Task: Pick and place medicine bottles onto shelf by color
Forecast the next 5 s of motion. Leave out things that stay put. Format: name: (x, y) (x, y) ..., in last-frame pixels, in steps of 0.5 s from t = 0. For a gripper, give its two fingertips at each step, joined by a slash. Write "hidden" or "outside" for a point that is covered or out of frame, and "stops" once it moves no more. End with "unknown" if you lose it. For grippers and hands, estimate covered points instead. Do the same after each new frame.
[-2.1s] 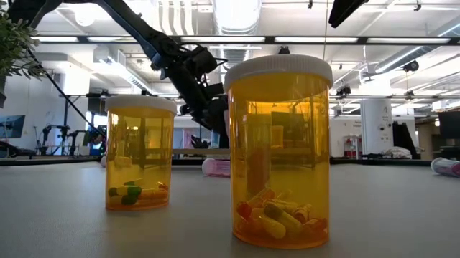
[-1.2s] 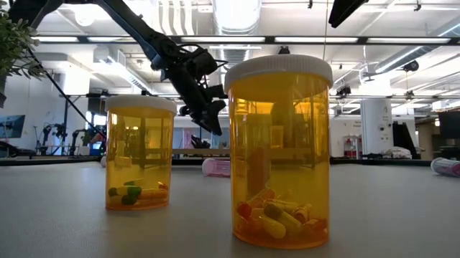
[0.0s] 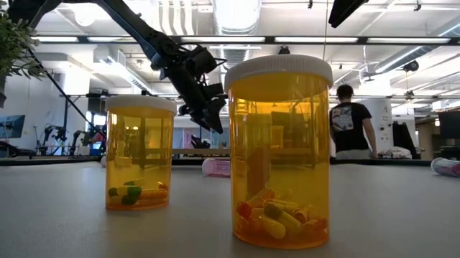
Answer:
robot's left gripper: (215, 131)/(221, 131) (218, 111)/(224, 111) (214, 69)/(219, 66) (196, 58)/(202, 50) (207, 69)/(220, 54) (223, 115)/(244, 102) (227, 140)/(249, 129) (218, 155)/(239, 146) (215, 167)/(233, 157) (206, 174)/(226, 165) (203, 175)/(224, 166)

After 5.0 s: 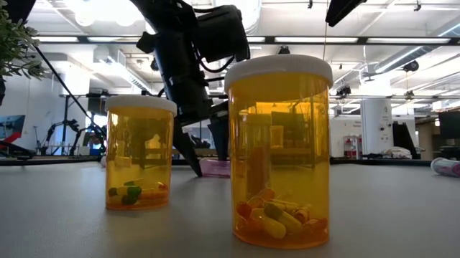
pink medicine bottle: (218, 168) (217, 168) (219, 165) (217, 166) (217, 169) (218, 169) (219, 169) (221, 169) (225, 164) (230, 158) hidden
robot's left gripper: (203, 175)/(223, 166) (206, 173)/(219, 167) (217, 165)/(228, 162) (219, 169)/(231, 165) (215, 171)/(232, 164) (209, 180)/(227, 173) (211, 179)/(227, 173) (220, 174)/(236, 167) (220, 174)/(231, 170) (235, 150)/(244, 147) (241, 114)/(247, 113)

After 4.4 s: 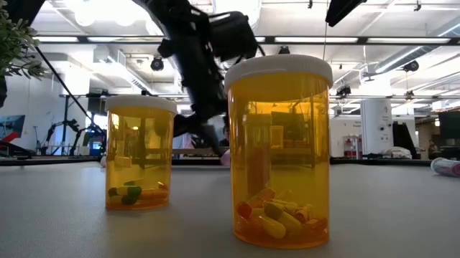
pink medicine bottle: (230, 158) hidden hidden hidden hidden hidden (229, 136) stops
robot's left gripper: (231, 160)/(240, 156) (241, 116)/(248, 115) (237, 109)/(242, 108) (230, 124)/(236, 124) (231, 131)/(237, 130) (227, 136)/(232, 136) (223, 139)/(232, 138) (223, 121)/(234, 120) (229, 101)/(240, 98) (227, 103)/(237, 99) (226, 113)/(238, 109)

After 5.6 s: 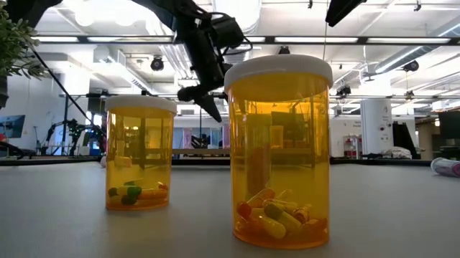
pink medicine bottle: (228, 136) (228, 136) (228, 136) (217, 136) (206, 135) (195, 135) (191, 136) (188, 137) (186, 137) stops
robot's left gripper: (222, 120)/(237, 116) (224, 129)/(236, 127) (227, 128)/(233, 127) (209, 125)/(215, 124) (196, 124)/(201, 124) (198, 126)/(200, 127) (193, 129)/(193, 129) (191, 130)/(191, 130) (190, 131)/(189, 131) (187, 133)/(186, 134) (186, 133)/(185, 134)

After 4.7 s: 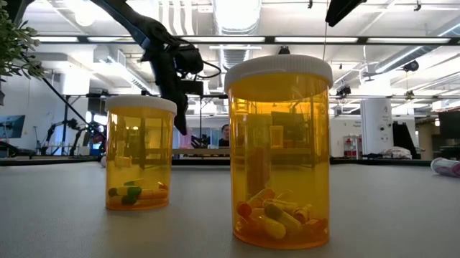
robot's left gripper: (186, 133)/(186, 134) (187, 133)/(186, 134) (187, 132)/(186, 134) (191, 111)/(191, 112) (197, 76)/(199, 74) (199, 63)/(204, 58) (184, 68)/(193, 60) (166, 76)/(181, 67) (191, 92)/(210, 80) (231, 95)/(246, 79) (252, 75)/(261, 53)

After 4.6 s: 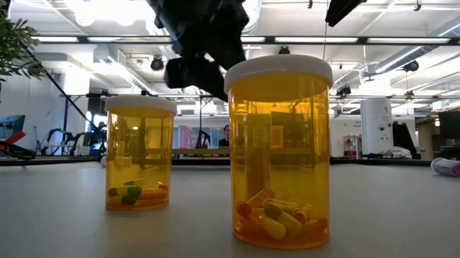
blue medicine bottle: (257, 155) (257, 155) (257, 155) (257, 155) (257, 154) (257, 154) (256, 141) (249, 127) (238, 129) (223, 134) (213, 136)
robot's left gripper: (237, 96)/(250, 80) (254, 69)/(264, 45) (269, 55)/(273, 21) (268, 110)/(269, 97) (258, 126)/(255, 118) (257, 123)/(256, 119) (264, 105)/(265, 101) (250, 112)/(254, 110) (234, 116)/(239, 115) (220, 124)/(225, 124) (211, 127)/(216, 127)

